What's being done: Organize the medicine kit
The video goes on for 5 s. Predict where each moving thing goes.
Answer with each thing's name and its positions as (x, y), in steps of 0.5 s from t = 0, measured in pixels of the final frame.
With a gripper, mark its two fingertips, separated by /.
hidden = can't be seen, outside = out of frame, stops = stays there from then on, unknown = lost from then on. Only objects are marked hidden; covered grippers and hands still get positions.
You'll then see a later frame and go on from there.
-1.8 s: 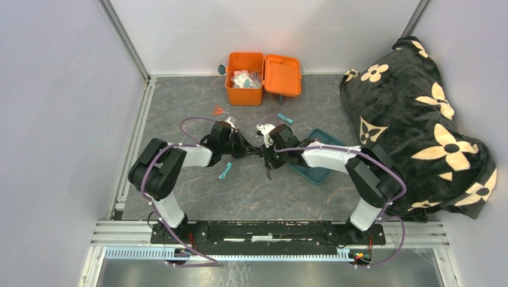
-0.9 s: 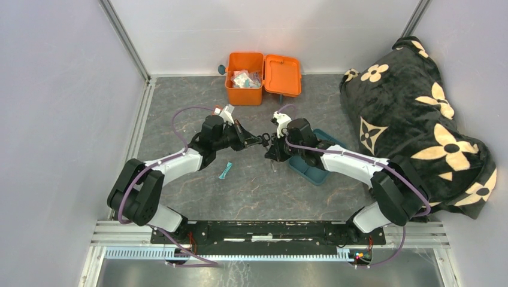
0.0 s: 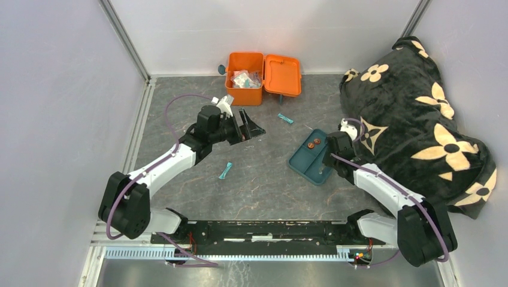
black-handled scissors: (326, 160) (327, 162) (327, 162) (326, 162) (326, 162) (321, 161) (303, 156) (293, 154) stops
teal divided tray: (314, 157) (314, 157) (315, 157) (316, 157) (316, 157) (312, 156) (296, 158) (287, 159) stops
light blue packet: (225, 170) (225, 170) (225, 170) (225, 170) (225, 170) (225, 170) (225, 170) (225, 170) (225, 170) (227, 172) (245, 162)
small copper-red round tins: (314, 143) (314, 143) (314, 143) (314, 143) (314, 143) (309, 143) (286, 148) (274, 151) stops
robot's left gripper: (251, 136)/(265, 132) (249, 138)/(264, 134) (249, 140)/(263, 136) (241, 138)/(258, 134) (238, 139)/(256, 135) (237, 140)/(254, 135) (216, 144)/(236, 138) (210, 158)/(230, 153) (218, 168)/(233, 166) (226, 169)/(227, 169) (245, 158)/(245, 158)
robot's right gripper: (327, 157)/(328, 158) (326, 161)/(328, 162) (321, 158)/(329, 161) (320, 143)/(329, 146) (316, 151)/(324, 154) (312, 158)/(315, 158) (294, 160)/(294, 160) (284, 152)/(290, 150) (290, 149)/(296, 146) (291, 149)/(297, 147) (298, 145)/(304, 144)

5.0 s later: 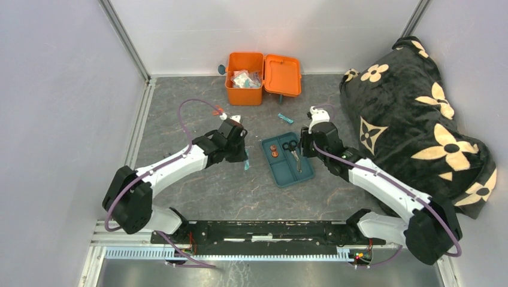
light blue packet: (246, 162) (279, 169) stops
light blue packet: (286, 119) (286, 119) (286, 119) (286, 119) (286, 119) (286, 119) (284, 119) (286, 111) (287, 142) (288, 160) (287, 169)
robot's left gripper: (247, 157)/(247, 157) (281, 164)/(281, 164) (281, 161)/(287, 160) (244, 138)/(252, 136) (213, 145)/(226, 142) (205, 149)/(219, 145) (205, 150)/(219, 147) (206, 151)/(220, 147) (207, 148)/(221, 144) (207, 140)/(220, 135) (207, 139)/(220, 134)
robot's right gripper: (299, 145)/(304, 144) (309, 145)/(315, 145) (311, 147)/(317, 147) (292, 131)/(300, 127) (281, 116)/(288, 110) (282, 120)/(287, 115) (283, 119)/(286, 117) (290, 116)/(290, 116) (289, 137)/(289, 137) (291, 166)/(291, 166) (284, 164)/(287, 163)

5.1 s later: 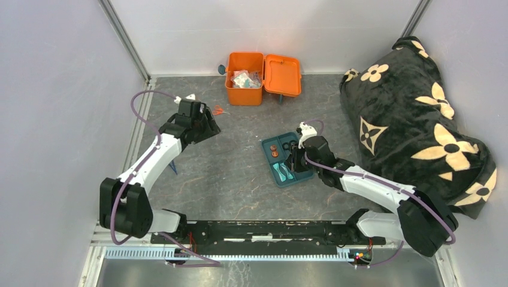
small orange scissors: (220, 111) (220, 111) (220, 111) (220, 111) (220, 111) (219, 115) (220, 129) (235, 151) (244, 163) stops
robot's left gripper: (206, 135)/(219, 130) (210, 118)/(221, 113) (213, 107)/(222, 102) (218, 106)/(226, 102) (219, 106)/(227, 102) (219, 108)/(226, 104) (214, 122)/(221, 119) (239, 146)/(247, 145) (244, 160)/(254, 158) (228, 132)/(242, 129) (199, 152)/(214, 145)
robot's right gripper: (285, 162)/(288, 161) (289, 160)/(293, 158) (294, 163)/(297, 161) (298, 164)/(301, 163) (299, 166)/(302, 165) (300, 166)/(303, 165) (300, 168)/(303, 167) (300, 168)/(302, 167) (299, 166)/(302, 165) (287, 160)/(291, 159) (245, 164)/(249, 161)

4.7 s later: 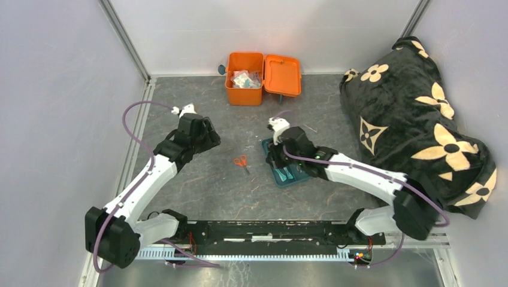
robot's left gripper: (205, 143)/(219, 138) (191, 151)/(208, 143) (186, 153)/(204, 144) (186, 154)/(204, 145) (186, 154)/(204, 145) (185, 155)/(203, 146) (187, 156)/(205, 147) (202, 162)/(218, 154) (208, 163)/(223, 155) (211, 166)/(225, 158) (223, 164)/(234, 157)
robot's right gripper: (266, 160)/(270, 157) (242, 168)/(246, 165) (243, 168)/(246, 166) (244, 168)/(247, 165) (244, 168)/(246, 166) (245, 167)/(245, 167) (249, 164)/(249, 164) (247, 165)/(250, 163) (247, 167)/(250, 165) (252, 167)/(252, 167) (252, 168)/(253, 167)

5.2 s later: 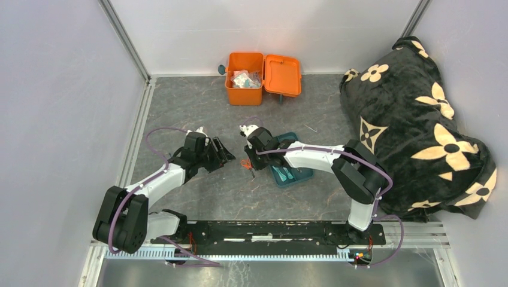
small orange scissors: (248, 166) (248, 166) (248, 166) (252, 167) (253, 167) (253, 167) (250, 165) (251, 153) (251, 152) (255, 151) (272, 146)
robot's left gripper: (224, 164)/(234, 157) (224, 164)/(234, 157) (225, 165)/(235, 159) (232, 168)/(242, 163) (243, 165)/(250, 162) (249, 162)/(249, 162) (246, 158)/(246, 158) (247, 146)/(247, 146) (247, 147)/(247, 147) (244, 149)/(250, 146) (237, 150)/(252, 143)
robot's right gripper: (253, 164)/(255, 163) (251, 156)/(253, 154) (251, 159)/(254, 157) (254, 158)/(254, 158) (255, 159)/(255, 159) (255, 159)/(255, 159) (258, 153)/(264, 150) (253, 159)/(261, 153) (249, 159)/(253, 156) (252, 157)/(253, 156) (278, 150)/(278, 150)

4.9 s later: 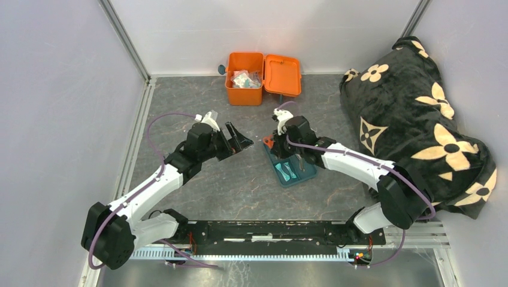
small orange scissors: (271, 145) (280, 150) (290, 155) (295, 159) stops
orange medicine box with lid: (263, 78) (263, 78) (263, 78) (263, 78) (263, 78) (263, 78) (263, 78) (263, 78) (261, 79) (251, 91) (250, 115)
robot's left gripper: (237, 149)/(252, 142) (236, 153)/(252, 145) (236, 153)/(251, 145) (233, 154)/(250, 147) (231, 132)/(250, 126) (222, 96)/(241, 90) (217, 90)/(234, 86) (218, 82)/(229, 79) (226, 84)/(229, 83) (213, 99)/(213, 99) (210, 127)/(210, 127)
robot's right gripper: (272, 151)/(273, 151) (296, 156)/(296, 156) (299, 162)/(299, 162) (298, 164)/(302, 162) (300, 150)/(303, 149) (303, 156)/(307, 155) (303, 161)/(306, 159) (304, 162)/(307, 160) (305, 164)/(308, 163) (304, 164)/(307, 162) (300, 166)/(305, 163)

